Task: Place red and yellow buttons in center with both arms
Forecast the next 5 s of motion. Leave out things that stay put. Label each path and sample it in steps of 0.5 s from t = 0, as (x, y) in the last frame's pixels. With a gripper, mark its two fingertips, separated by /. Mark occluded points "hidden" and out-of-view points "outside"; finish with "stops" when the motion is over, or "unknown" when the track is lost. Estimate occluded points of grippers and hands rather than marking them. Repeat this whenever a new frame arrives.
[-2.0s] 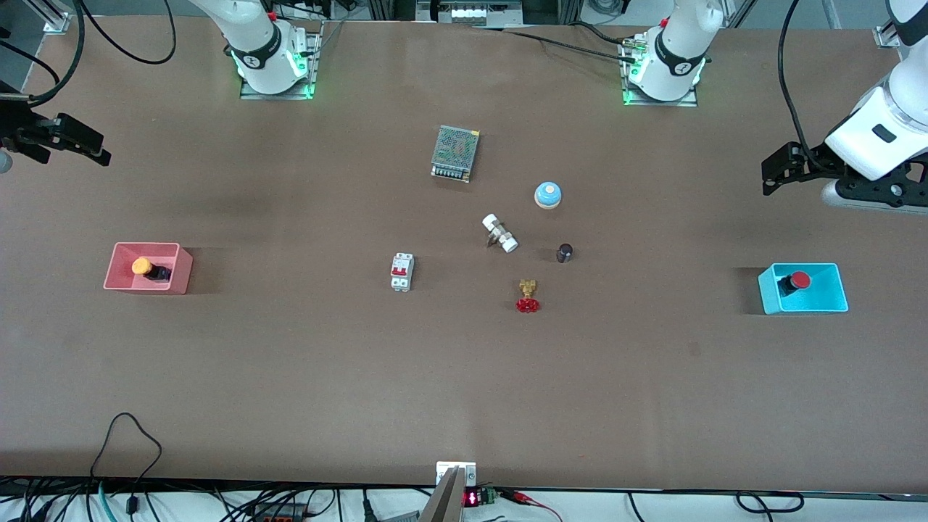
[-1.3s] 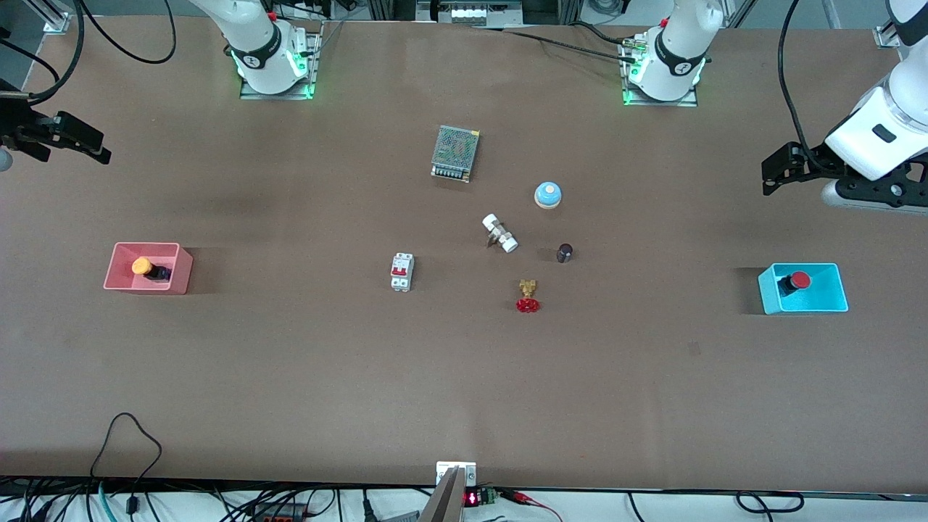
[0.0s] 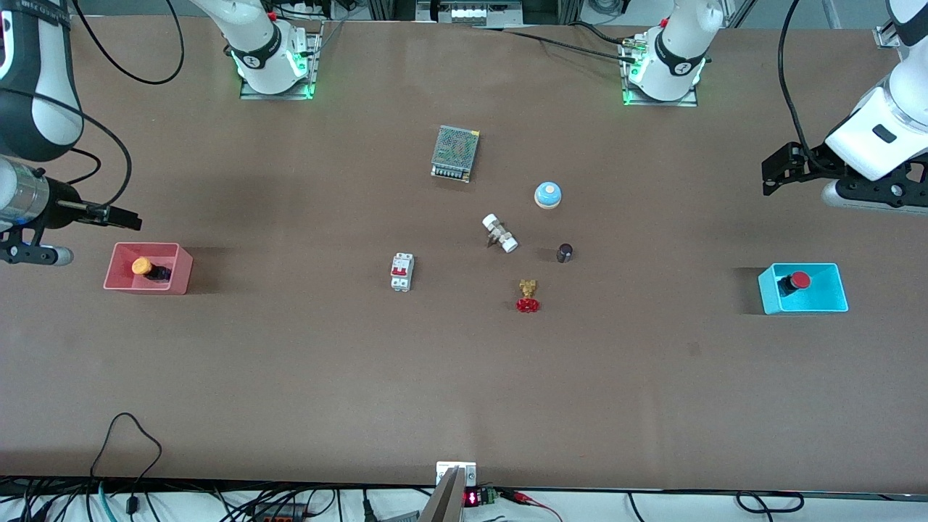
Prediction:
robot's left gripper: (767, 191)/(828, 197) (767, 190)/(828, 196) (766, 190)/(827, 196) (780, 216)/(836, 217) (814, 247)/(866, 242) (805, 273)/(852, 269) (794, 282)/(835, 280) (787, 283)/(828, 281) (782, 284)/(815, 282) (785, 285)/(799, 284) (795, 282)/(810, 281)
robot's right gripper: (90, 219)/(137, 225) (94, 237)/(139, 242) (102, 255)/(145, 260) (114, 267)/(156, 270) (116, 266)/(156, 269) (121, 266)/(160, 268) (123, 265)/(159, 266) (133, 266)/(163, 267) (136, 268)/(163, 269) stops

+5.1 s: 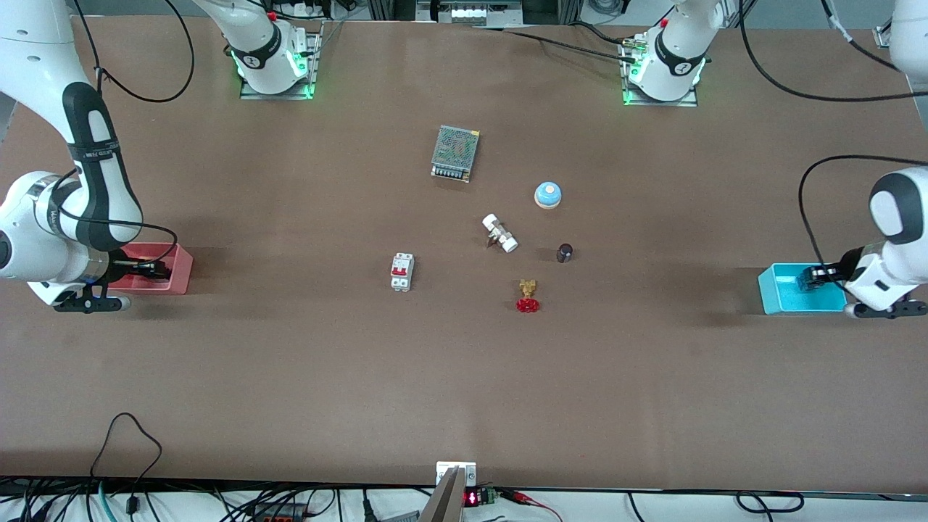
yellow push button: (149, 270) (147, 269) (135, 261) (167, 268) (199, 276) (253, 283) (301, 288) (325, 290) (333, 287) stops
red push button: (816, 277) (834, 250) (777, 244) (705, 262) (632, 280) (617, 283) (614, 282) (601, 280) (610, 279) (622, 278) (622, 278)
robot's left gripper: (807, 278)/(823, 277) (836, 247)/(855, 246) (769, 246)/(788, 246) (691, 262)/(709, 263) (627, 283)/(642, 282) (616, 280)/(631, 279) (612, 281)/(627, 280) (598, 280)/(625, 275) (616, 277)/(657, 270) (660, 257)/(711, 256) (732, 240)/(792, 246)
robot's right gripper: (143, 270)/(159, 270) (143, 269)/(158, 268) (123, 262)/(139, 261) (121, 278)/(139, 275) (182, 284)/(200, 281) (243, 288)/(260, 286) (287, 289)/(303, 290) (312, 288)/(327, 291) (326, 286)/(340, 289) (320, 286)/(345, 291) (279, 275)/(321, 284)

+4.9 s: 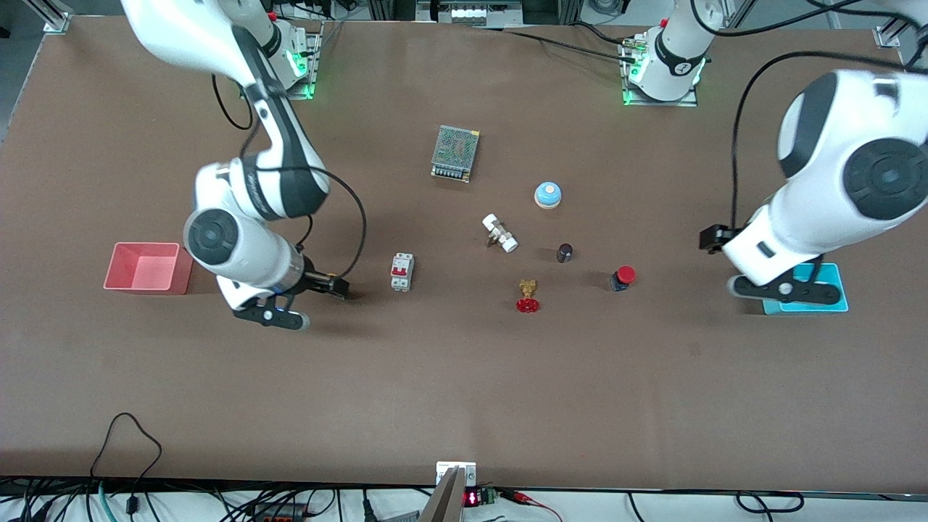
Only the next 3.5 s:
robot's left gripper: (713, 248)/(770, 253) (747, 239)/(809, 250) (738, 281)/(800, 292) (748, 268)/(809, 272) (751, 221)/(811, 224) (763, 205)/(823, 208) (759, 205)/(820, 209) (757, 200)/(817, 204)
robot's right gripper: (298, 283)/(338, 291) (197, 245)/(242, 258) (104, 236)/(153, 244) (33, 218)/(89, 222) (49, 216)/(104, 218) (44, 202)/(100, 204) (50, 203)/(106, 204) (55, 188)/(110, 190)

